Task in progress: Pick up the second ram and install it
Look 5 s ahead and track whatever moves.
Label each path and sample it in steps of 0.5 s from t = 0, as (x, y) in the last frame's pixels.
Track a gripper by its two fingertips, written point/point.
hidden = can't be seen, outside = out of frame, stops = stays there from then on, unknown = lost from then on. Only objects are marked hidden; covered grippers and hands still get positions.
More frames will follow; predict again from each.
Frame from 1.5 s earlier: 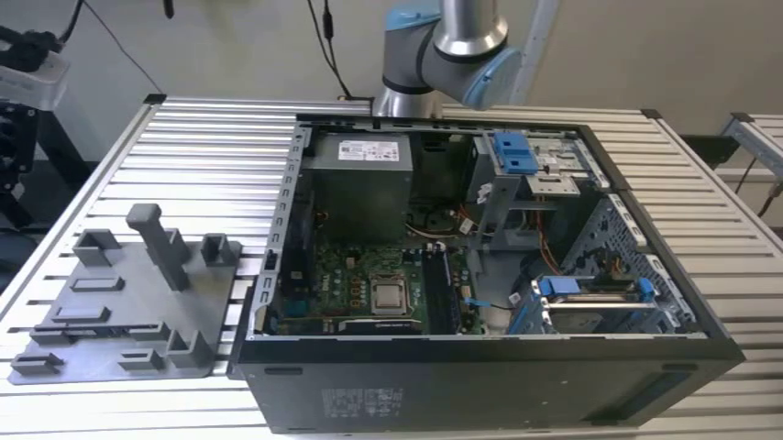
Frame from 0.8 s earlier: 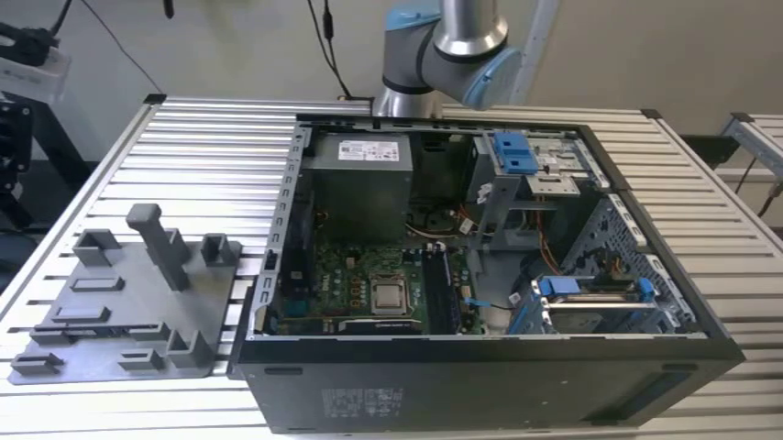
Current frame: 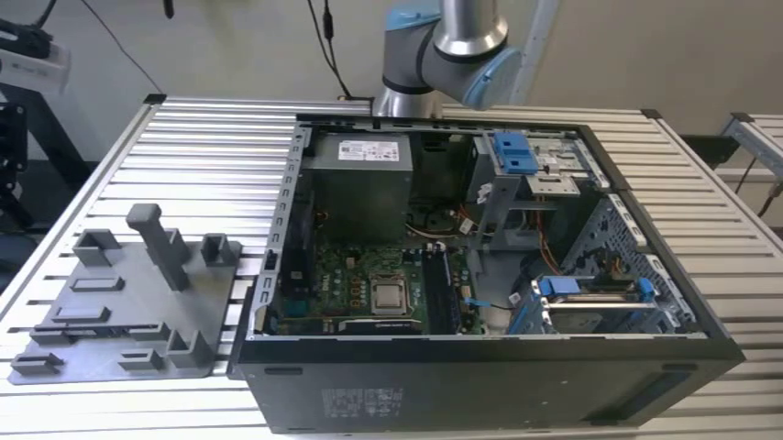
gripper: (20, 222)/(20, 223) (21, 223)/(20, 223) (20, 223)/(20, 224) (20, 223)/(20, 224) (20, 223)/(20, 224) (23, 220)/(18, 227) (27, 211)/(13, 236) stops

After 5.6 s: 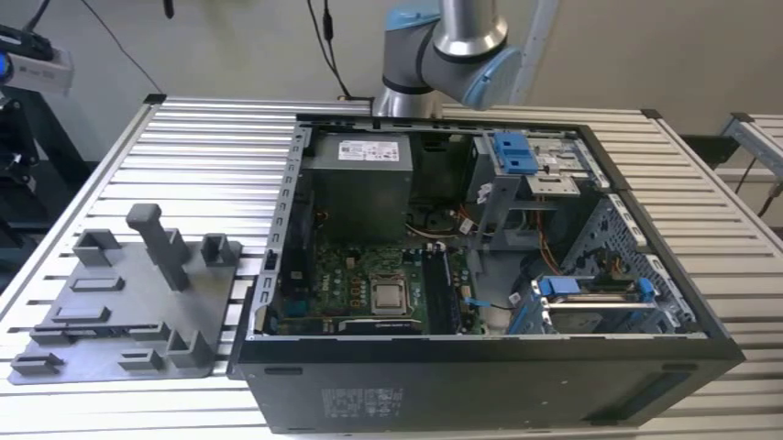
gripper: (35, 212)/(17, 243) (39, 216)/(22, 247) (44, 221)/(27, 252) (48, 226)/(32, 257) (52, 230)/(37, 260) (55, 234)/(40, 263) (58, 237)/(44, 267) (61, 240)/(48, 270) (64, 244)/(51, 273) (67, 247)/(54, 276) (70, 250)/(57, 279)

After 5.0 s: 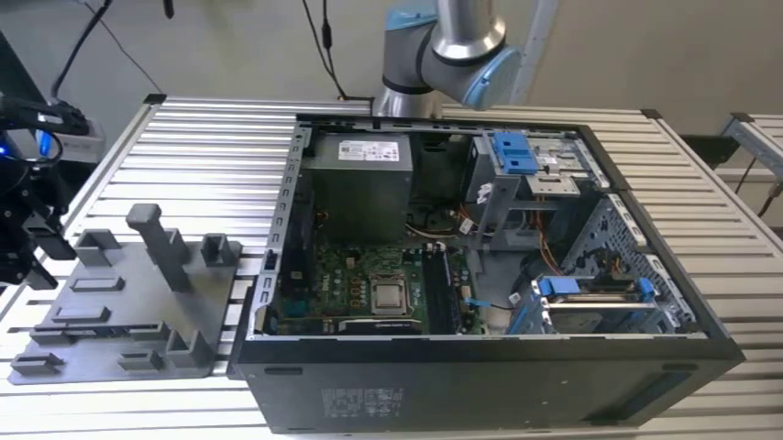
gripper: (70, 250)/(57, 279) (72, 252)/(60, 281) (74, 254)/(62, 283) (76, 257)/(64, 286) (79, 259)/(67, 288) (83, 263)/(71, 291) (84, 265)/(74, 294) (85, 269)/(75, 298) (87, 273)/(76, 302) (90, 277)/(81, 305) (93, 280)/(84, 308)

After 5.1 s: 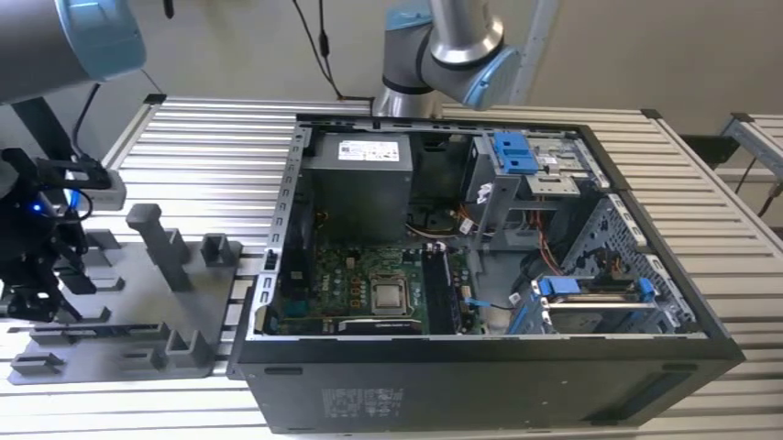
gripper: (94, 281)/(85, 308) (97, 284)/(88, 311) (100, 287)/(92, 314) (103, 290)/(95, 317) (107, 293)/(99, 320) (109, 295)/(102, 322) (110, 297)/(103, 324) (111, 299)/(104, 326) (111, 299)/(104, 326) (111, 299)/(104, 326) (110, 306)/(106, 320)

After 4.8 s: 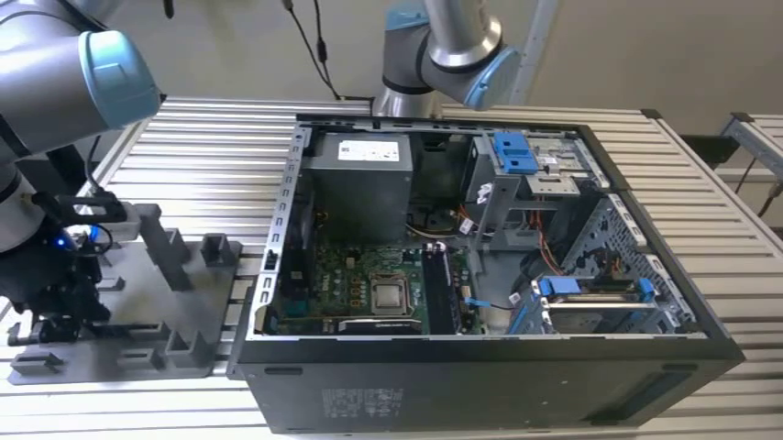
gray RAM stick: (99, 331) (99, 329) (98, 327) (98, 326) (98, 326) (97, 326) (95, 325) (91, 322) (87, 318) (83, 315) (81, 313)
gripper: (111, 303)/(106, 323) (110, 306)/(107, 320) (109, 311)/(108, 315) (109, 311)/(108, 315) (109, 311)/(108, 315) (109, 311)/(108, 314) (106, 309)/(105, 313) (102, 305)/(101, 309) (98, 302)/(97, 305) stops

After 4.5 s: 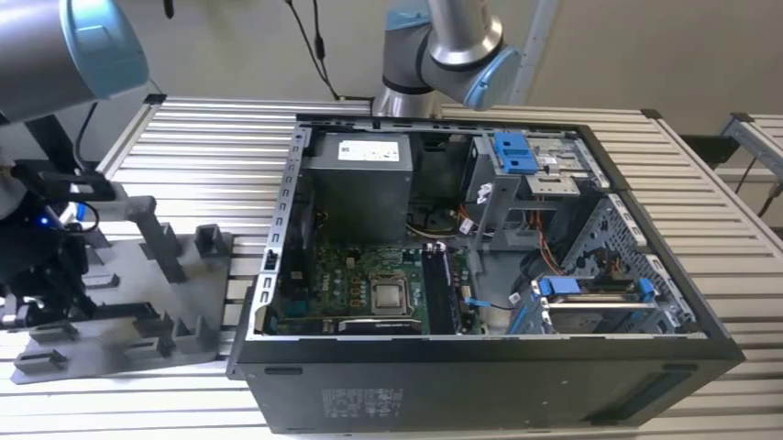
gray RAM stick: (83, 315) (81, 313) (79, 310) (76, 306) (72, 301) (69, 297) (65, 293) (62, 289) (59, 285) (56, 281) (53, 277)
gripper: (96, 300)/(96, 304) (94, 298)/(93, 302) (91, 295)/(90, 299) (87, 292)/(86, 296) (81, 287)/(80, 291) (77, 284)/(76, 287) (73, 280)/(72, 284) (70, 278)/(69, 282) (66, 275)/(64, 278) (62, 271)/(60, 275) (57, 268)/(56, 272)

